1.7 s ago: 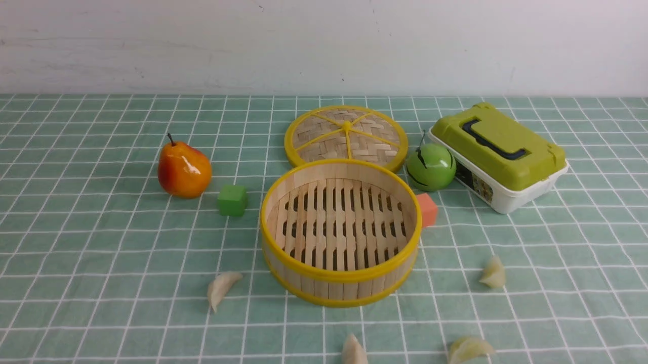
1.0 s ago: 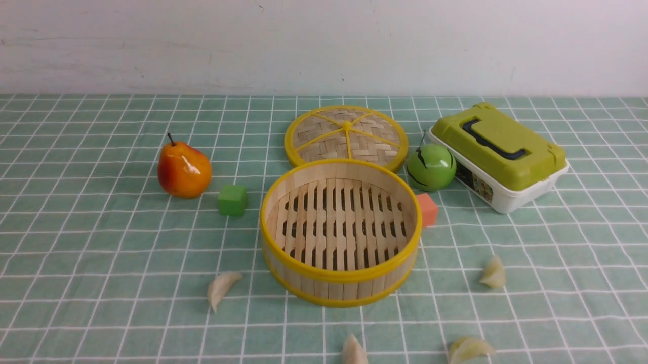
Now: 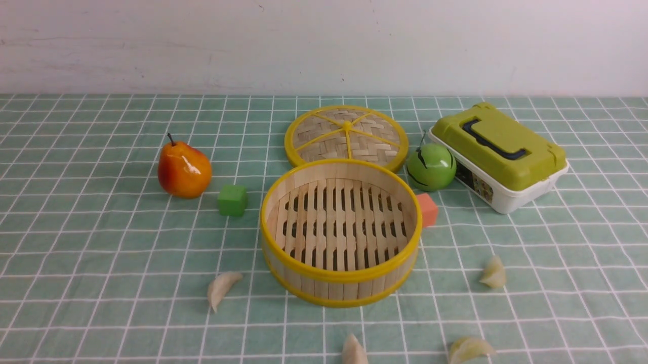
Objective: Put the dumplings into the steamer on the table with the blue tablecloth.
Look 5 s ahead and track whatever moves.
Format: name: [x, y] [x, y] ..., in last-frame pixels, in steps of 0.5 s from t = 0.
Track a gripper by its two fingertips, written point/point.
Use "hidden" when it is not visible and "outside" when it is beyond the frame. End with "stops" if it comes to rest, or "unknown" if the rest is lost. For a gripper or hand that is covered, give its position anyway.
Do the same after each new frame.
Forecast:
white dumpling: [222, 289] [222, 289] [222, 289] [222, 289] [220, 290] [219, 291] [249, 274] [325, 231] [369, 209] [369, 211] hidden
robot's left gripper: outside outside/[29, 348] [24, 326]/[31, 318] [42, 284]/[42, 284] [158, 285]/[204, 293] [197, 297]/[237, 305] [211, 287]/[226, 290] [330, 158]/[346, 158] [362, 208]/[384, 210] [326, 123]/[372, 129] [275, 285]/[324, 300]
robot's right gripper: outside outside outside [586, 254]/[587, 254] [560, 271]/[560, 271] [562, 270]/[562, 269] [562, 270]/[563, 269] [561, 261]/[564, 260] [561, 271]/[564, 269] [560, 260]/[563, 257] [607, 251]/[612, 248]

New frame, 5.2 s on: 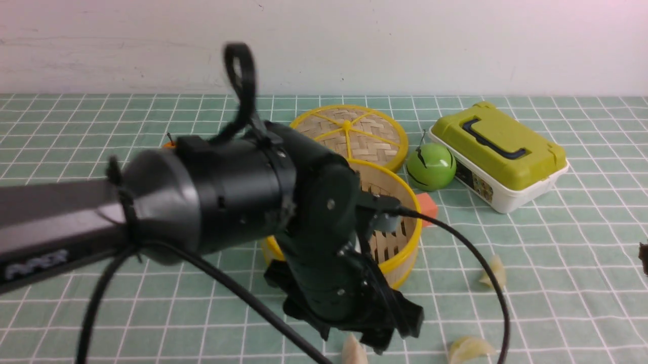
white dumpling: [353, 352] hidden hidden [307, 198] [309, 210] stops
pale green dumpling: [493, 274] [493, 274] [493, 274] [493, 274] [493, 274] [493, 274] [493, 274] [498, 284] [434, 214] [373, 217] [346, 233]
robot's left gripper: [329, 324]/[377, 342] [341, 363]/outside [353, 267]/[376, 275] [307, 198]/[325, 200] [298, 187]/[330, 190] [240, 104]/[240, 104] [132, 287]/[132, 287] [128, 290]/[128, 290] [99, 306]/[99, 306] outside outside
robot's right gripper: [644, 255]/outside outside outside outside [596, 253]/[605, 250] [515, 244]/[531, 241] [474, 264]/[515, 266] [484, 290]/[505, 291] [471, 226]/[490, 223] [341, 232]/[358, 225] [339, 244]/[368, 232]

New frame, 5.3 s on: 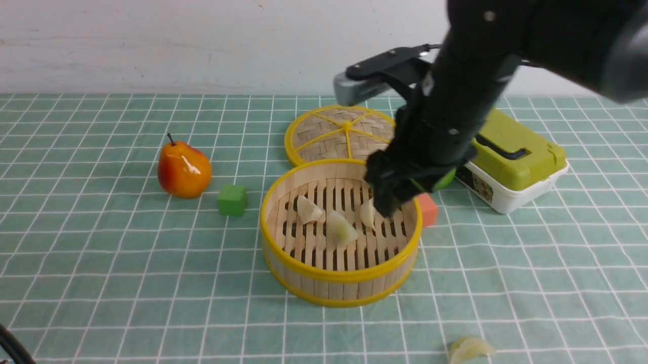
pale green dumpling: [469, 350] hidden hidden hidden [332, 213] [330, 232] [329, 246] stops
robot's left gripper: outside outside outside outside outside outside outside [17, 346]/[22, 348] stops
robot's right gripper: [384, 208]/[423, 184] [468, 352]/[486, 312] outside/[463, 335] [447, 297]/[448, 295] [323, 176]/[324, 175] [310, 229]/[323, 222] [340, 125]/[358, 115] [496, 116]/[496, 115] [557, 150]/[558, 150] [591, 167]/[591, 167] outside

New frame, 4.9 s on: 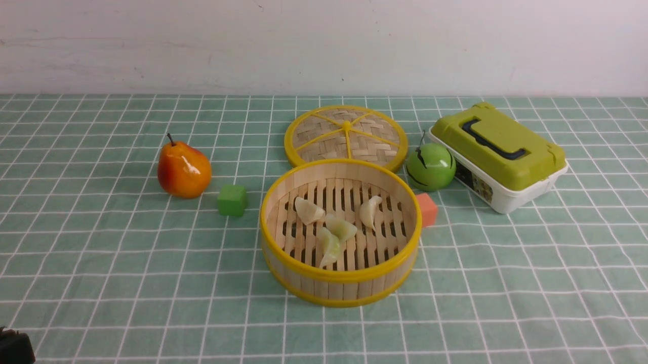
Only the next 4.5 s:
robot's left gripper: [16, 346]/[23, 349] [15, 346]/[24, 349] [15, 346]/[25, 350] [14, 345]/[26, 350] [13, 333]/[14, 333] outside outside outside stops

